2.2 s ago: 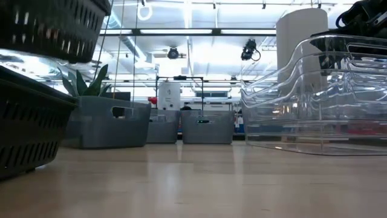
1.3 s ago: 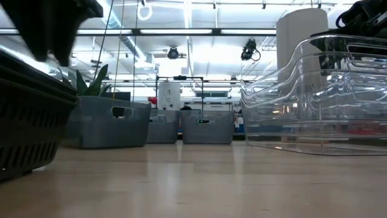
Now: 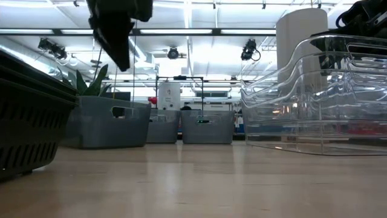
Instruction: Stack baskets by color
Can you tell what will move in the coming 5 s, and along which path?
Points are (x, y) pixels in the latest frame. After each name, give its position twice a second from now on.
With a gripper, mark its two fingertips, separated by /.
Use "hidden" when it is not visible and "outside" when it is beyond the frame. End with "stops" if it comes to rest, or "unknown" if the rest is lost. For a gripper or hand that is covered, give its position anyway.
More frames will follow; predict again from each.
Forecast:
gray translucent basket: (106, 122) (106, 122) (106, 122) (106, 122) (113, 106) (126, 80) (140, 75) (148, 93) (144, 93) (142, 89) (141, 83)
gray translucent basket: (154, 126) (154, 126) (154, 126) (154, 126) (154, 126) (154, 126) (154, 126) (150, 126) (144, 126) stops
left gripper: (122, 71)/(129, 68) (96, 91)/(100, 89) (83, 103)/(88, 100) (83, 117)/(87, 115) (91, 106)/(94, 104) (106, 77)/(109, 75) (124, 68)/(127, 67) (138, 83)/(140, 82) stops

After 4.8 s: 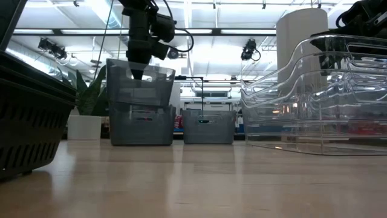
gray translucent basket: (140, 86) (143, 78) (145, 73) (144, 77) (143, 84) (142, 95) (141, 105) (140, 111) (131, 95) (126, 101) (122, 113)
gray translucent basket: (142, 125) (142, 125) (142, 125) (142, 125) (142, 125) (141, 125) (141, 125) (140, 125) (131, 125) (124, 125) (122, 125)
left gripper: (137, 86)/(139, 85) (140, 86)/(142, 85) (143, 87)/(145, 86) (143, 91)/(146, 90) (143, 99)/(145, 97) (142, 99)/(145, 98) (142, 99)/(145, 98) (143, 99)/(145, 98) (142, 98)/(144, 97) (140, 110)/(142, 108) (139, 120)/(142, 118)

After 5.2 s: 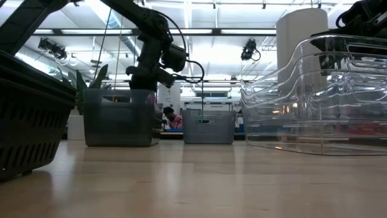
gray translucent basket: (208, 127) (208, 127) (208, 127) (208, 127) (206, 126) (204, 126) (202, 125) (202, 125) (202, 125) (199, 125) (186, 106)
left gripper: (138, 122)/(142, 120) (166, 101)/(169, 98) (179, 104)/(182, 102) (192, 108)/(194, 106) (193, 113)/(196, 111) (189, 118)/(193, 116) (189, 114)/(193, 113) (191, 113)/(195, 112) (191, 118)/(195, 116) (189, 123)/(192, 122) (181, 105)/(184, 104)

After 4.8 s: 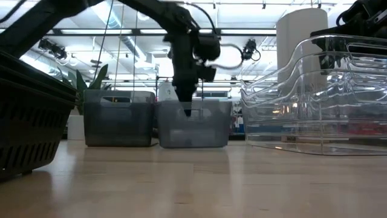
gray translucent basket: (193, 124) (170, 71) (151, 59) (137, 77) (125, 90) (118, 105) stops
left gripper: (187, 117)/(189, 116) (170, 81)/(173, 80) (158, 73)/(160, 72) (147, 84)/(150, 83) (137, 94)/(139, 93) (129, 107)/(132, 104) (161, 78)/(166, 75) (153, 60)/(157, 57) (145, 42)/(149, 40) (121, 31)/(125, 29) (99, 38)/(103, 35)

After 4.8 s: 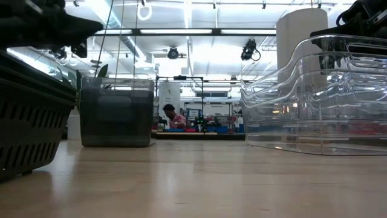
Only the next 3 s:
left gripper: (101, 28)/(105, 25) (97, 52)/(100, 50) stops

